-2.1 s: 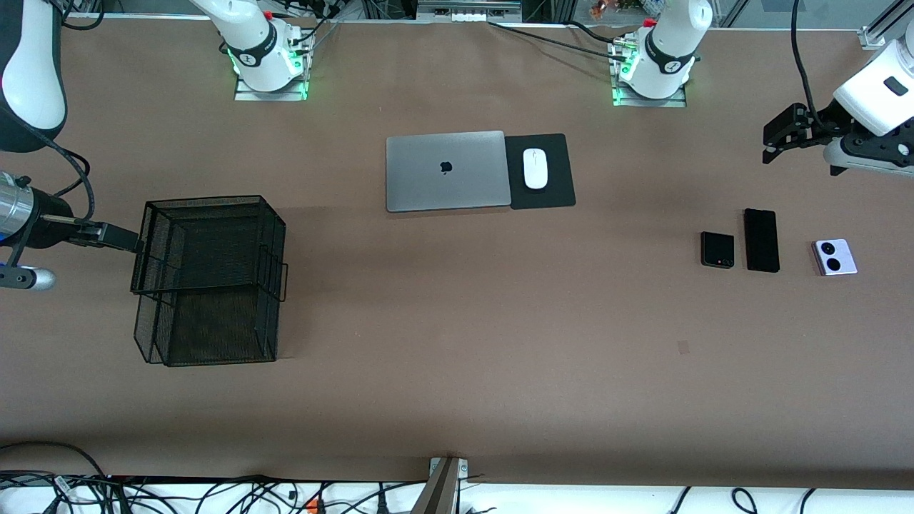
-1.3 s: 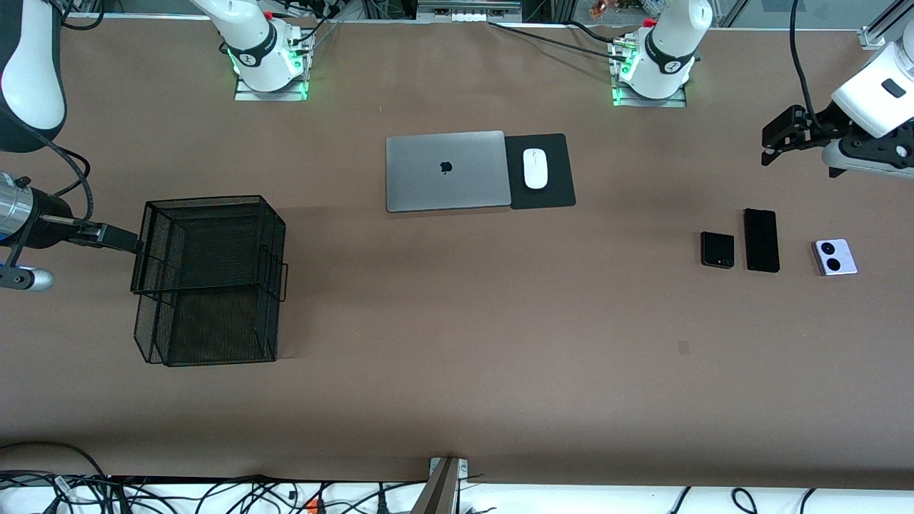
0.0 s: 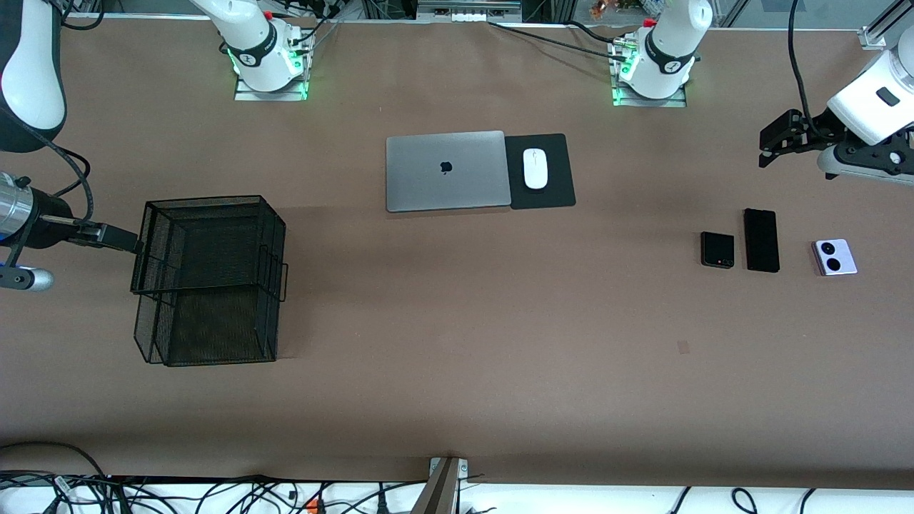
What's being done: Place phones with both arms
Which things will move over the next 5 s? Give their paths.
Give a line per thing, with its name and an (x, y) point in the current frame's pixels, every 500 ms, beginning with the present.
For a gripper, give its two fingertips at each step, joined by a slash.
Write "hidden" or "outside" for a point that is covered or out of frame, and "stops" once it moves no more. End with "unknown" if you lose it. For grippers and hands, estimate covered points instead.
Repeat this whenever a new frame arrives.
robot's left gripper: (762, 162)/(824, 172) (763, 162)/(825, 172) (763, 164)/(824, 174) (760, 192)/(819, 201) (752, 243)/(803, 257) (737, 266)/(781, 277) (716, 257)/(755, 266) (709, 245)/(746, 252) (699, 247)/(735, 253) stops

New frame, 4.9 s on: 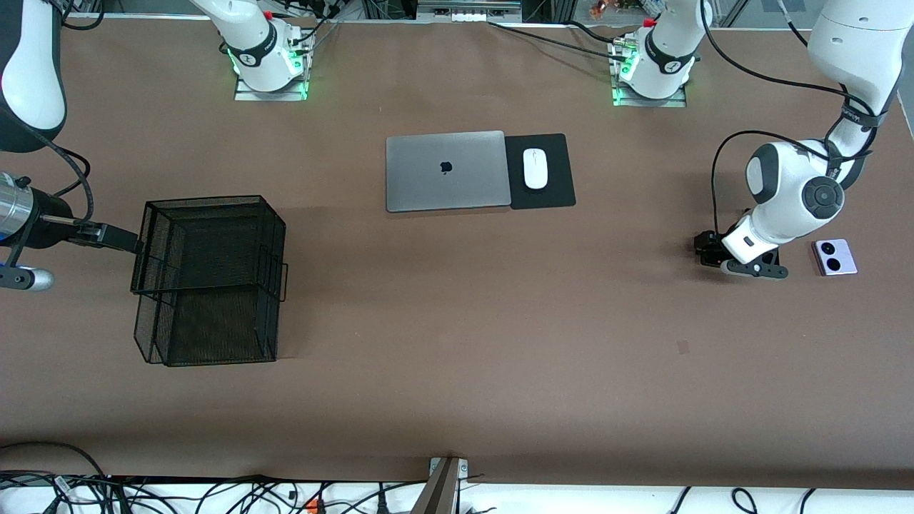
small square black folded phone: (717, 250) (717, 250) (717, 250) (717, 251) (718, 256) (715, 269) (639, 274) (551, 267) hidden hidden (413, 279)
robot's left gripper: (698, 251)/(734, 256) (699, 251)/(735, 256) (699, 253)/(734, 257) (703, 255)/(732, 258) (706, 259)/(735, 261) (699, 274)/(730, 276) (621, 281)/(654, 279) (536, 271)/(569, 267) (469, 267)/(501, 263) (414, 275)/(445, 271) (395, 292)/(424, 284)

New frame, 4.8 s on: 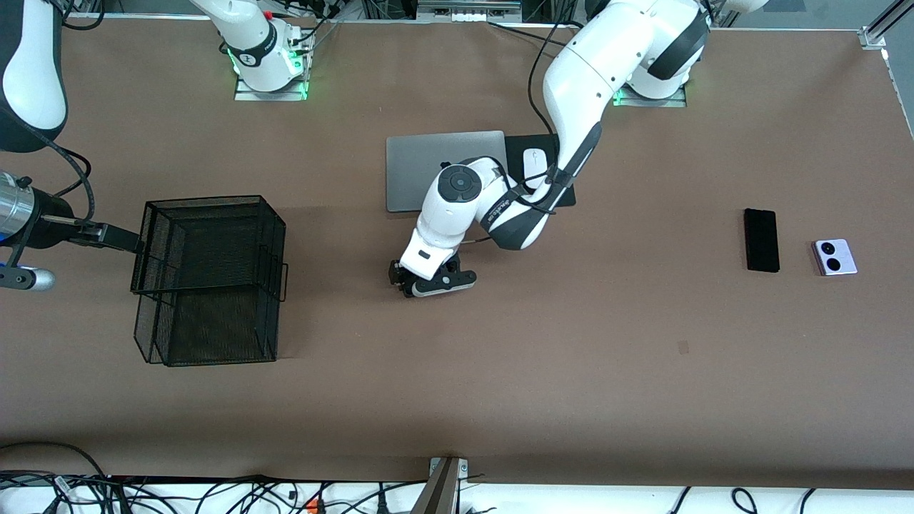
robot's left gripper: (399, 286)/(430, 280) (396, 301)/(423, 291) (395, 300)/(423, 293) (384, 286)/(413, 280) (388, 286)/(422, 276) (419, 299)/(456, 288) (476, 293)/(517, 292) (576, 276)/(620, 283) (675, 276)/(721, 292) (732, 274)/(778, 293) (771, 269)/(817, 288)
robot's right gripper: (92, 241)/(140, 249) (92, 241)/(140, 249) (92, 241)/(141, 249) (92, 241)/(141, 249) (92, 241)/(141, 249) (94, 241)/(143, 248) (97, 241)/(146, 248) (99, 237)/(148, 243) (110, 230)/(158, 234) (204, 253)/(252, 248) (280, 281)/(324, 277)

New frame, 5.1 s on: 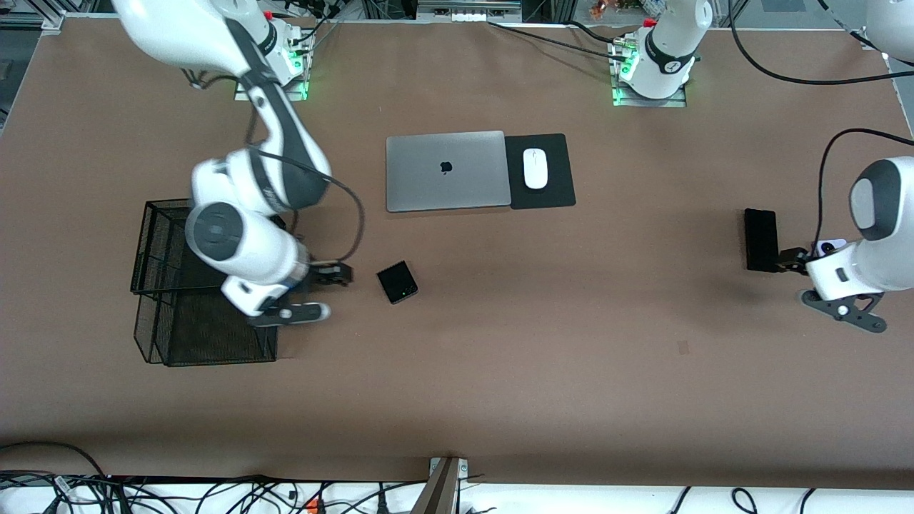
small square black folded phone: (397, 281) (397, 281) (397, 281) (397, 281) (393, 283) (351, 287) (195, 268) (146, 248) (154, 245) (159, 251) (162, 254)
robot's left gripper: (784, 268)/(830, 287) (786, 266)/(829, 279) (773, 254)/(812, 264) (756, 243)/(794, 249) (757, 239)/(794, 243) (752, 240)/(788, 243) (747, 242)/(782, 245) stops
robot's right gripper: (304, 286)/(346, 281) (360, 287)/(397, 277) (379, 288)/(414, 274) (379, 290)/(412, 275) (383, 290)/(411, 277) (331, 301)/(363, 290) (177, 271)/(218, 268) (127, 243)/(166, 244) (138, 242)/(175, 243) (150, 252)/(185, 254) (147, 257)/(182, 259)

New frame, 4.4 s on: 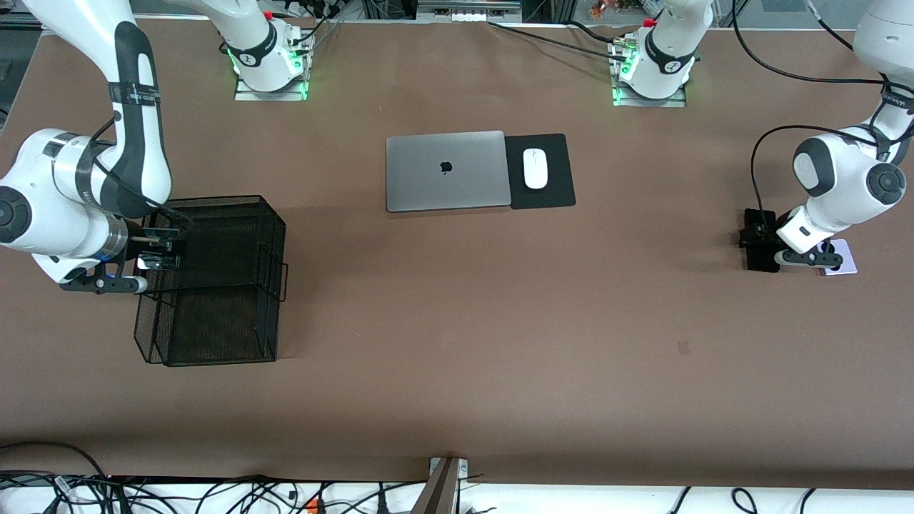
long black smartphone: (761, 240) (761, 240) (761, 240) (761, 240) (761, 240) (768, 243) (771, 247) (728, 264) (667, 271) (582, 269) (497, 266)
robot's left gripper: (742, 244)/(778, 247) (742, 245)/(777, 248) (745, 246)/(775, 249) (745, 246)/(775, 249) (746, 246)/(775, 249) (748, 247)/(777, 249) (759, 253)/(790, 255) (723, 273)/(756, 275) (643, 279)/(677, 280) (544, 279)/(576, 277) (472, 271)/(504, 270)
robot's right gripper: (146, 249)/(182, 251) (147, 257)/(182, 259) (152, 257)/(186, 260) (153, 257)/(187, 260) (147, 260)/(188, 264) (136, 267)/(180, 269) (119, 257)/(166, 261) (87, 242)/(134, 252) (96, 240)/(143, 248) (101, 258)/(148, 260) (109, 264)/(156, 263)

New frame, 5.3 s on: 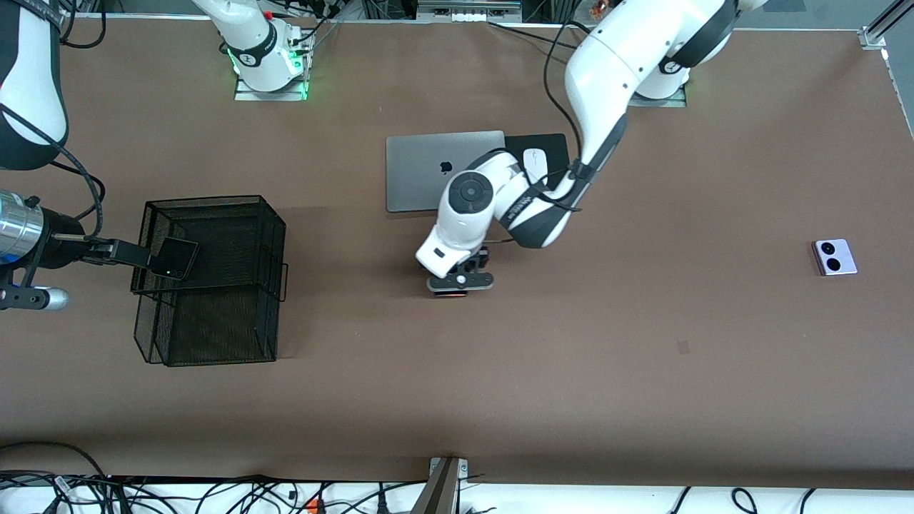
long black smartphone: (450, 264) (441, 274) (432, 284) (427, 290) stops
robot's left gripper: (434, 270)/(466, 268) (409, 284)/(439, 284) (409, 295)/(441, 293) (408, 296)/(445, 293) (446, 295)/(487, 293) (510, 283)/(552, 289) (623, 270)/(665, 285) (728, 263)/(772, 284) (816, 262)/(866, 275) (869, 263)/outside (850, 259)/(892, 259)
robot's right gripper: (107, 260)/(154, 264) (111, 258)/(157, 265) (107, 257)/(154, 265) (109, 256)/(155, 264) (128, 252)/(174, 258) (270, 270)/(317, 271) (382, 288)/(422, 283) (399, 290)/(437, 282) (410, 290)/(446, 281) stops

